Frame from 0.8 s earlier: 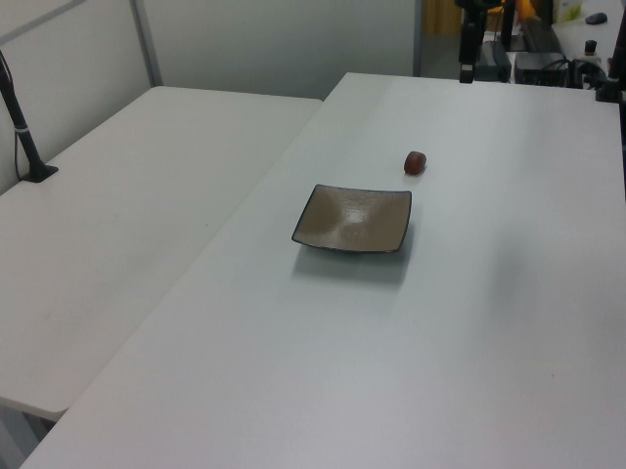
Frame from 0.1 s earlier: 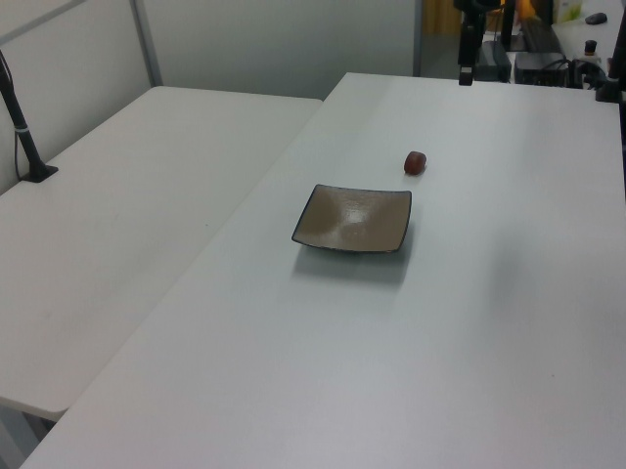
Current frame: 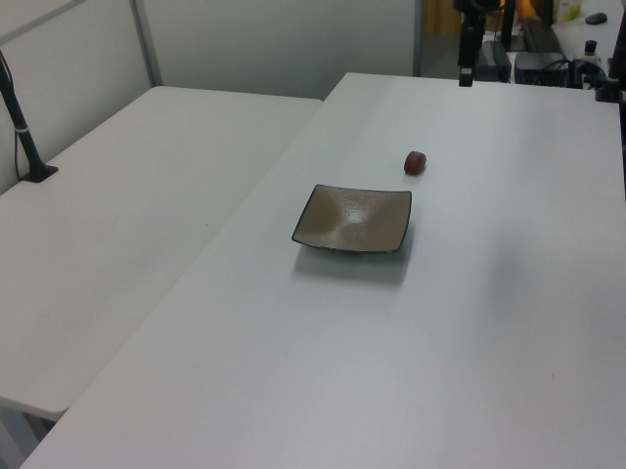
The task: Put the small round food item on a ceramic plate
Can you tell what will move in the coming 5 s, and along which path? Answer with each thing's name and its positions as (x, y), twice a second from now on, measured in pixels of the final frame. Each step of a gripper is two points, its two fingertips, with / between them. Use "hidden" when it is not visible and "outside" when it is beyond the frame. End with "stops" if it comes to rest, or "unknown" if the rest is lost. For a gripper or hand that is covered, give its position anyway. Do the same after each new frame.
small round reddish-brown food item: (415, 163) (415, 163) (415, 163) (415, 163) (415, 163) (415, 163) (415, 163) (415, 163) (416, 164) (415, 158) (411, 138)
gripper: (472, 65)/(465, 86) (463, 79)/(479, 99) (457, 90)/(490, 103) (437, 99)/(467, 112) (420, 108)/(451, 122) (412, 129)/(442, 143) (410, 143)/(432, 154) (412, 153)/(429, 160) (415, 158)/(428, 163) (418, 160)/(422, 161) (417, 137)/(420, 139)

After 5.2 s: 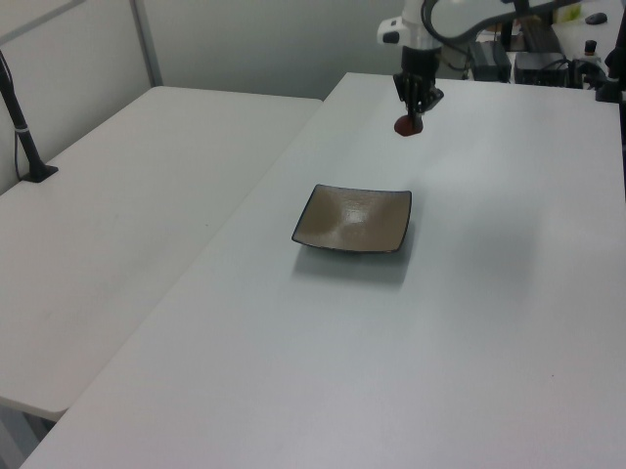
small round reddish-brown food item: (408, 125) (387, 131) (365, 173) (348, 210) (349, 224) stops
gripper: (413, 124)/(415, 126) (391, 130)/(392, 132) (372, 175)/(372, 178) (355, 212)/(355, 215) (356, 225)/(356, 229) (357, 212)/(357, 236) (354, 194)/(354, 222) (412, 97)/(407, 120) (479, 50)/(476, 70) (483, 53)/(480, 69) (476, 57)/(472, 72)

